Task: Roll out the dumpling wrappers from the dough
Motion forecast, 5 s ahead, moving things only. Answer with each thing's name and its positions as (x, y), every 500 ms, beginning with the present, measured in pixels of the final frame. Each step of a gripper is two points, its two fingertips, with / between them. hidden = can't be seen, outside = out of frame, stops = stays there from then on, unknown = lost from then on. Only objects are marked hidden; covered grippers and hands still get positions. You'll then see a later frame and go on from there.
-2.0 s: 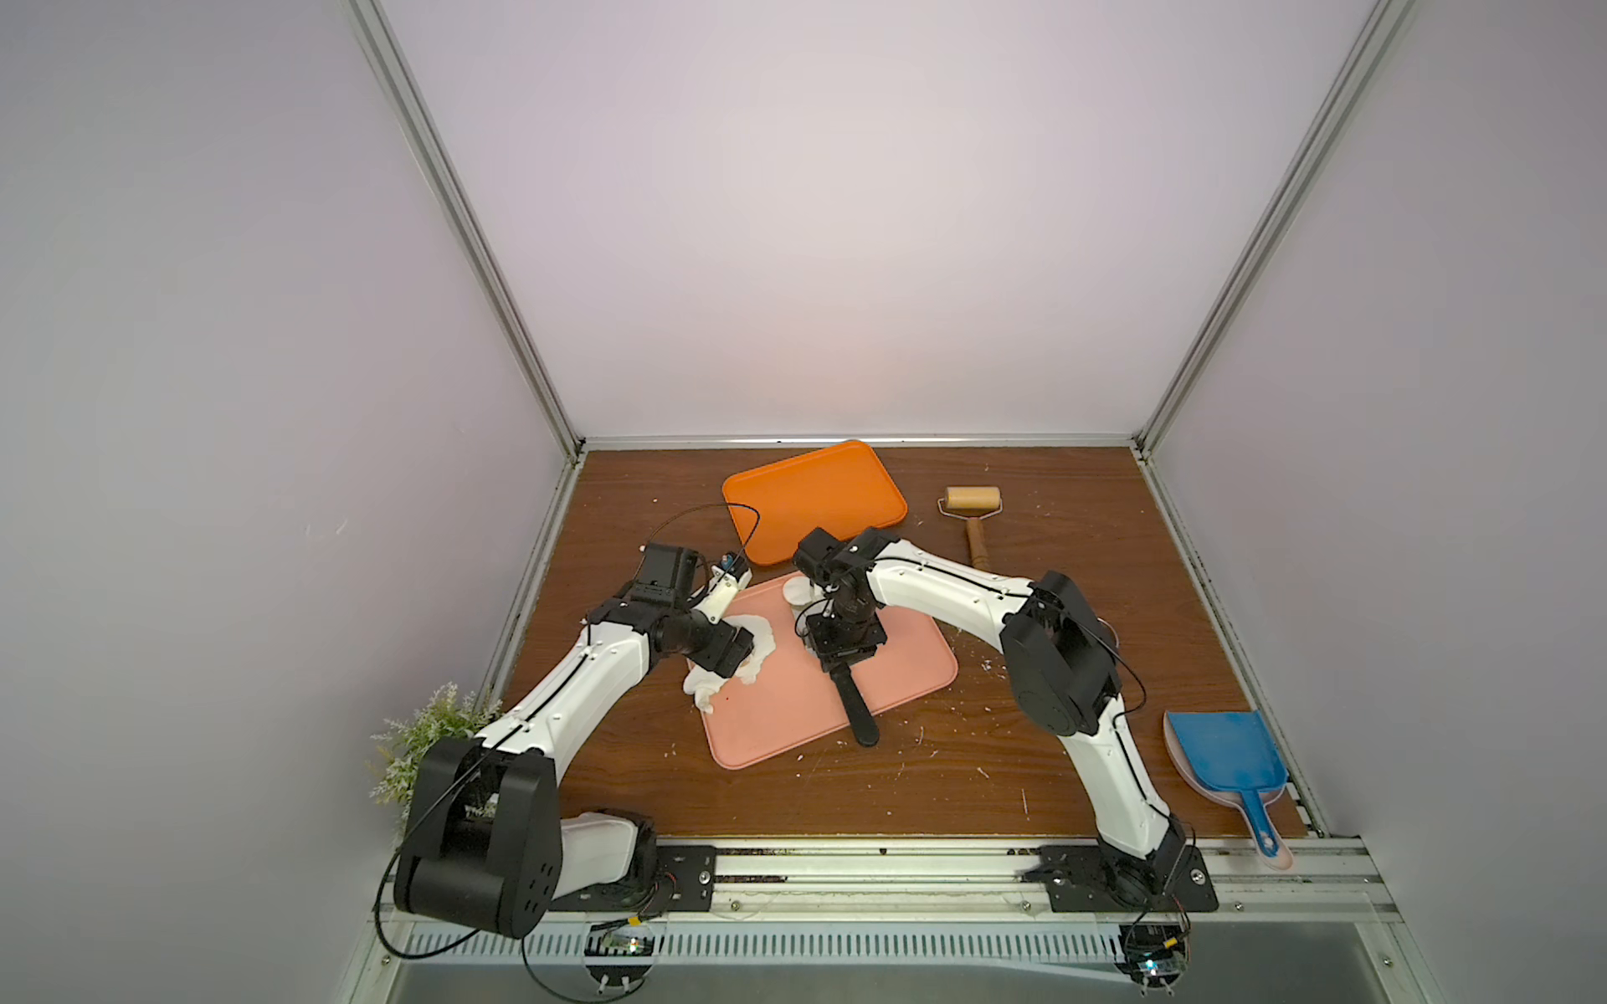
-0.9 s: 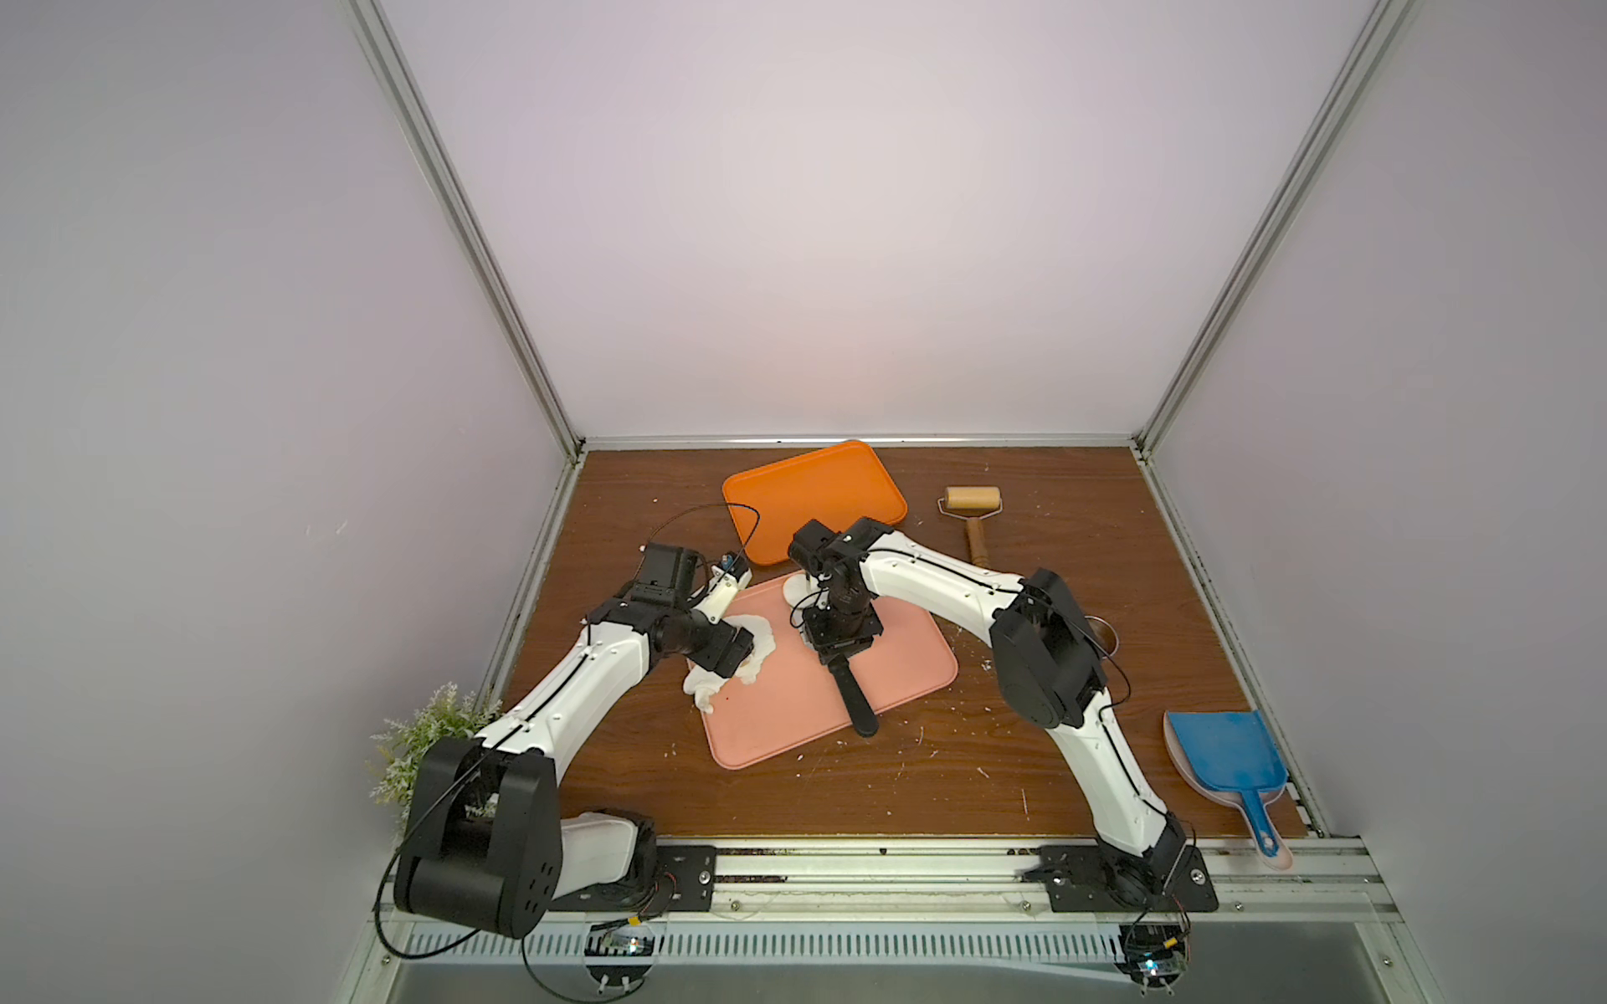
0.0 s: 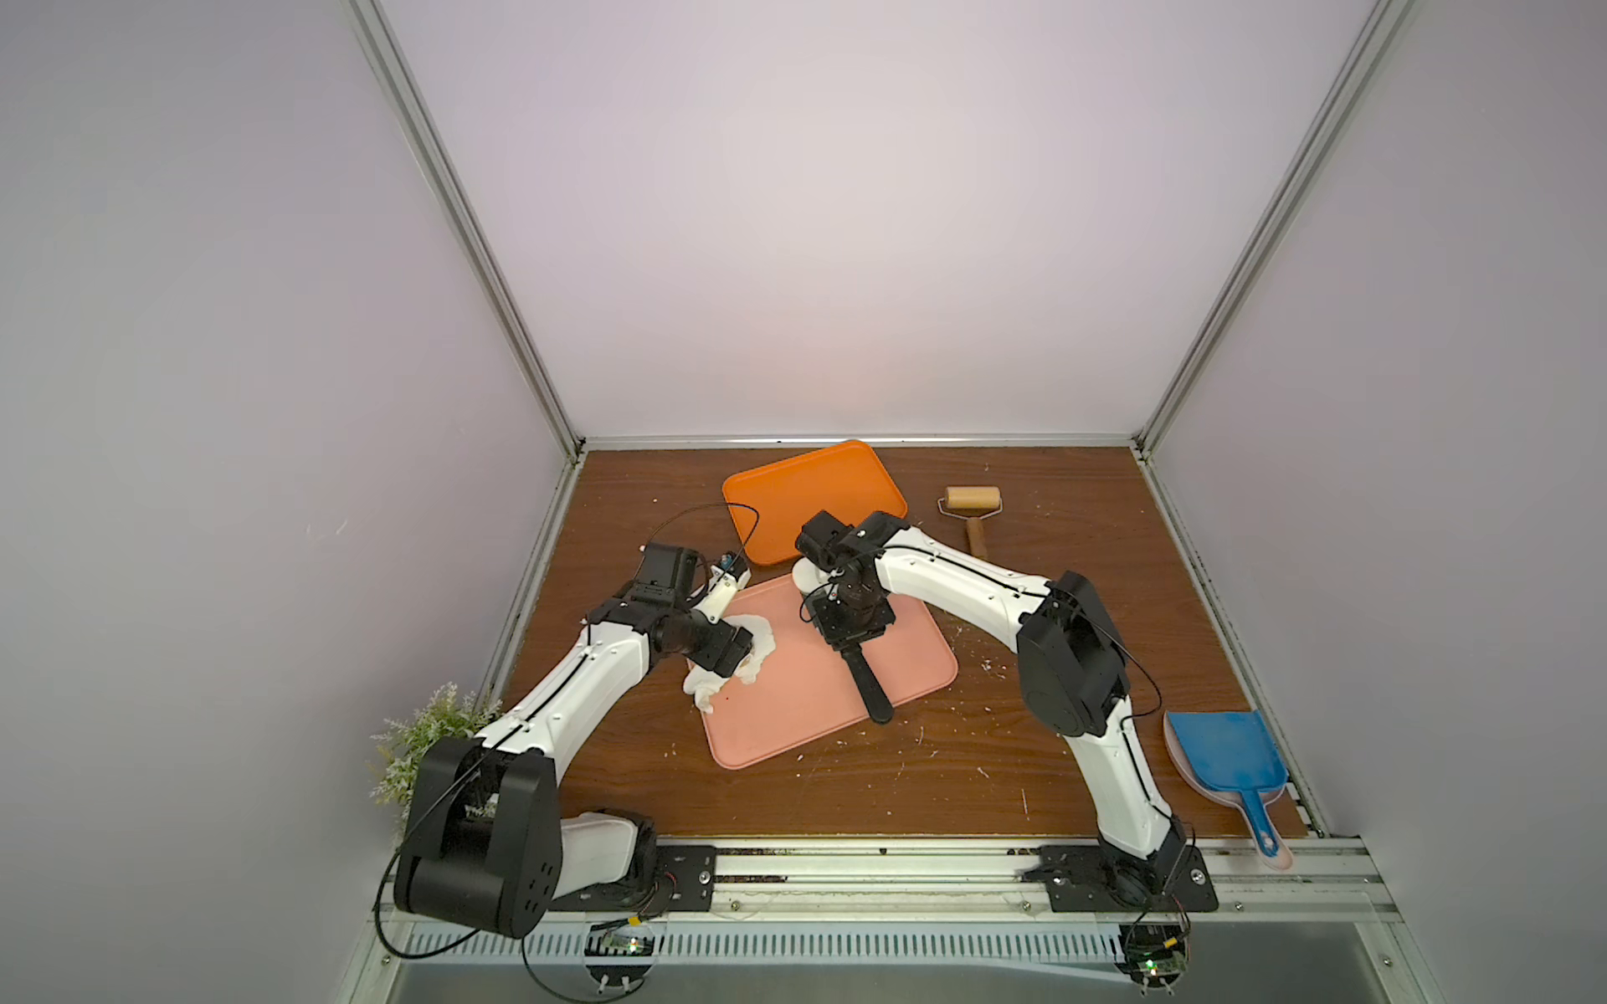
round white dough wrapper: (806, 575) (820, 533) (831, 499) hidden hidden (824, 492) stops
black-handled metal scraper: (844, 643) (851, 598) (857, 562) (858, 559) (853, 554) (850, 551) (844, 544) stops
robot's left gripper: (707, 617)/(751, 642) (682, 607)/(730, 627) stops
robot's right gripper: (835, 645)/(852, 639) (820, 586)/(837, 580) (851, 562)/(867, 558) (852, 567)/(868, 561) (855, 562)/(869, 554) (835, 554)/(850, 548) (828, 552)/(856, 545) (822, 546)/(860, 537) (838, 599)/(876, 586) (842, 588)/(870, 579) (850, 580)/(868, 573)

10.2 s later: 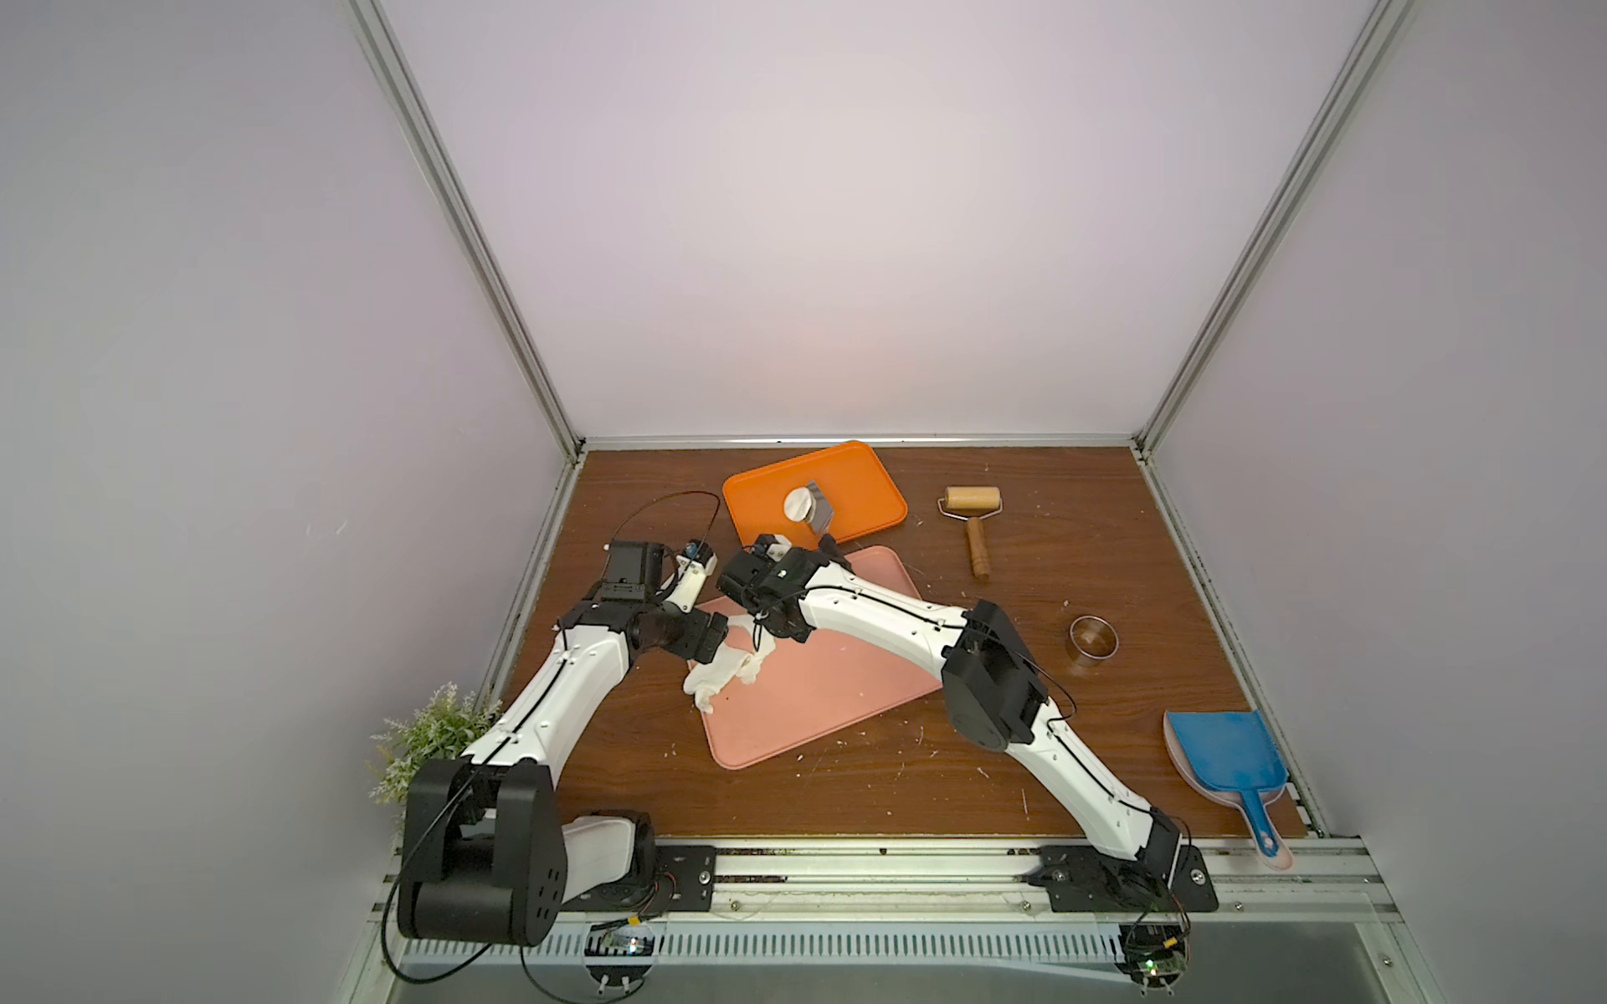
black-handled metal scraper: (829, 537) (844, 530) (851, 520) (989, 545) (1037, 592) (1039, 590) (1040, 590) (1041, 583) (1046, 568) stops
robot's right gripper: (832, 580)/(841, 565) (849, 577)/(857, 562) (873, 561)/(885, 548) (990, 534)/(1001, 533) (1022, 560)/(1037, 563) (1040, 555)/(1080, 572) (1039, 574)/(1075, 595) (1049, 567)/(1074, 583) (1058, 541)/(1070, 548) (1044, 530)/(1094, 558) (1008, 561)/(1067, 571)

